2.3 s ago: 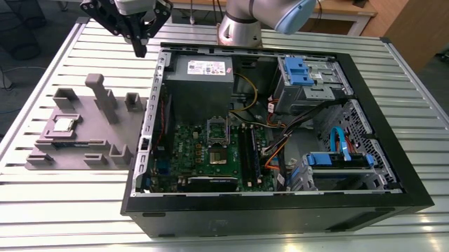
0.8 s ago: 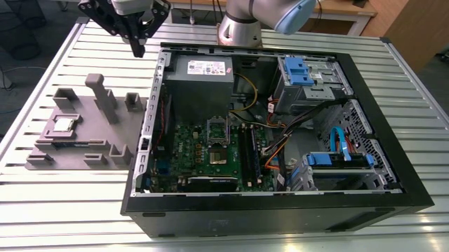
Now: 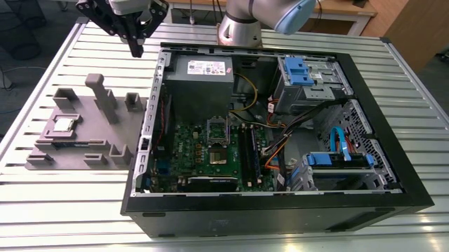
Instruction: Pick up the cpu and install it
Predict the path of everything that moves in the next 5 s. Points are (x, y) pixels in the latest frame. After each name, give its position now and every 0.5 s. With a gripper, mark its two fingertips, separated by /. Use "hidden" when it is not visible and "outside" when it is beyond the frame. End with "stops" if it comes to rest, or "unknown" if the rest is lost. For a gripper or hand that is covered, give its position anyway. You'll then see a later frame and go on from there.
gripper: (140, 58)/(140, 58) (139, 58)/(139, 58) (139, 58)/(139, 58) (138, 58)/(138, 58) (137, 58)/(137, 58) (136, 58)/(136, 58) (136, 57)/(136, 57) (135, 57)/(135, 57) (133, 57)/(133, 57) stops

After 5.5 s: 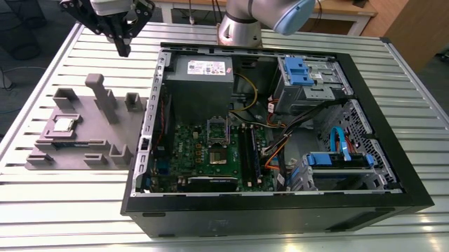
gripper: (127, 57)/(127, 57) (125, 57)/(125, 57) (123, 57)/(123, 57) (121, 58)/(121, 57) (119, 57)/(119, 57) (118, 57)/(118, 57) (118, 57)/(118, 57) stops

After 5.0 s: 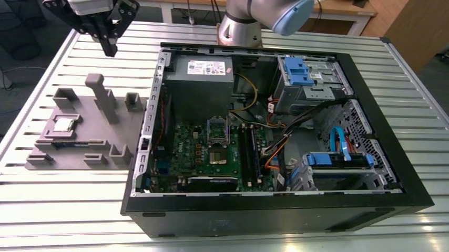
gripper: (114, 57)/(114, 57) (113, 57)/(113, 57) (113, 57)/(112, 57) (112, 57)/(112, 57) (111, 57)/(111, 57) (110, 57)/(110, 57) (109, 57)/(109, 57) (108, 57)/(108, 57) stops

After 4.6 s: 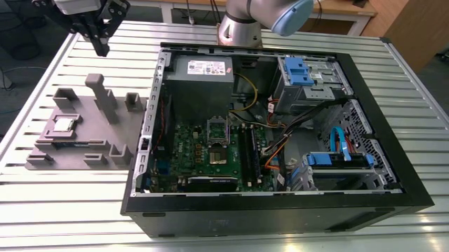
gripper: (106, 57)/(106, 57) (105, 57)/(105, 57) (104, 57)/(104, 57) (103, 57)/(103, 57) (102, 57)/(102, 57) (99, 58)/(99, 58) (98, 58)/(97, 58) (93, 60)/(92, 60) (92, 60)/(92, 60) (90, 60)/(90, 60) (88, 60)/(88, 60)

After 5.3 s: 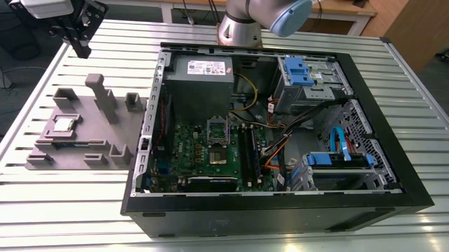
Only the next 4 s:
gripper: (88, 60)/(88, 60) (87, 60)/(87, 60) (85, 60)/(85, 60) (82, 60)/(82, 60) (80, 60)/(79, 60) (77, 60)/(77, 60) stops

